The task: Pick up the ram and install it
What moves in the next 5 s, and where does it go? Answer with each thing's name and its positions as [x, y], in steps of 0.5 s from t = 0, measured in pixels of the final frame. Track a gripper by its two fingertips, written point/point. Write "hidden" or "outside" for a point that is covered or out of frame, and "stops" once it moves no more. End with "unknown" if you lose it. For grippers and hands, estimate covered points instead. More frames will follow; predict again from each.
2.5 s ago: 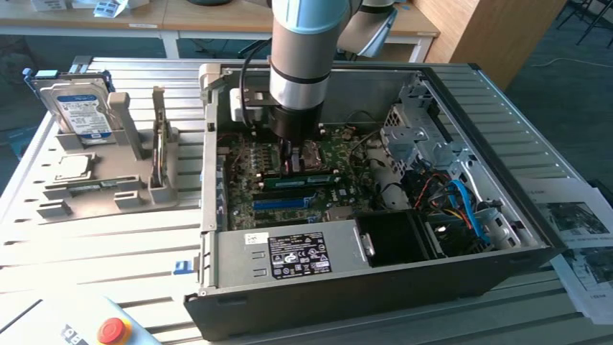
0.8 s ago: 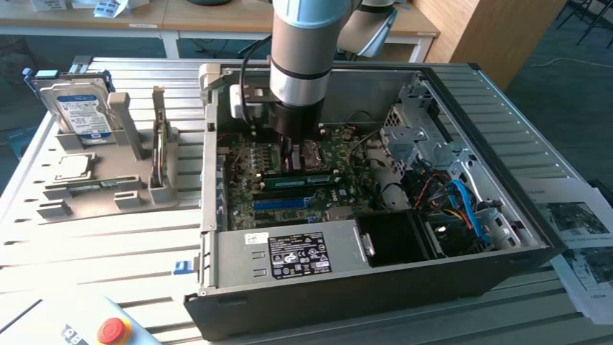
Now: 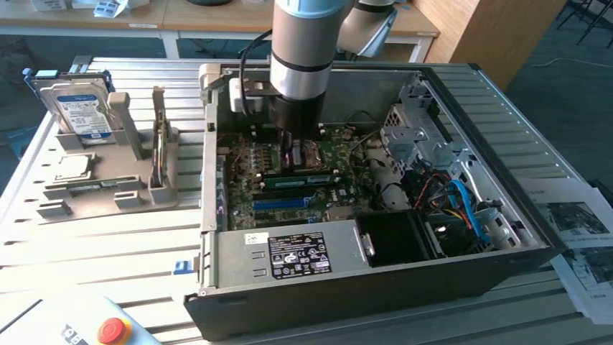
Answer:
gripper: [285, 172]/[285, 172] [286, 168]/[286, 169] [286, 165]/[286, 165] [286, 161]/[287, 162] [287, 157]/[287, 157] [288, 153]/[288, 153] [288, 147]/[288, 147] [289, 141]/[289, 141] [289, 138]/[289, 138] [289, 138]/[289, 138] [295, 138]/[295, 138]

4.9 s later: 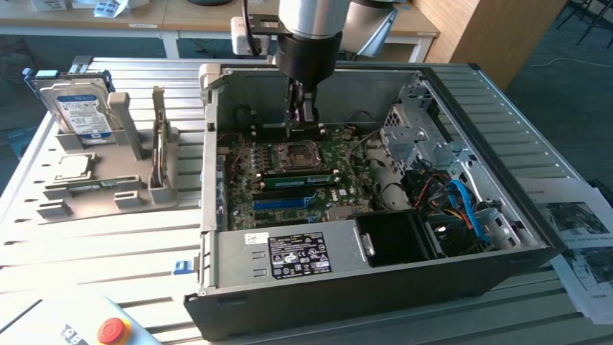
gripper: [294, 138]/[294, 138] [301, 138]/[301, 138] [306, 137]/[306, 137] [307, 137]/[307, 137] [307, 136]/[307, 136] stops

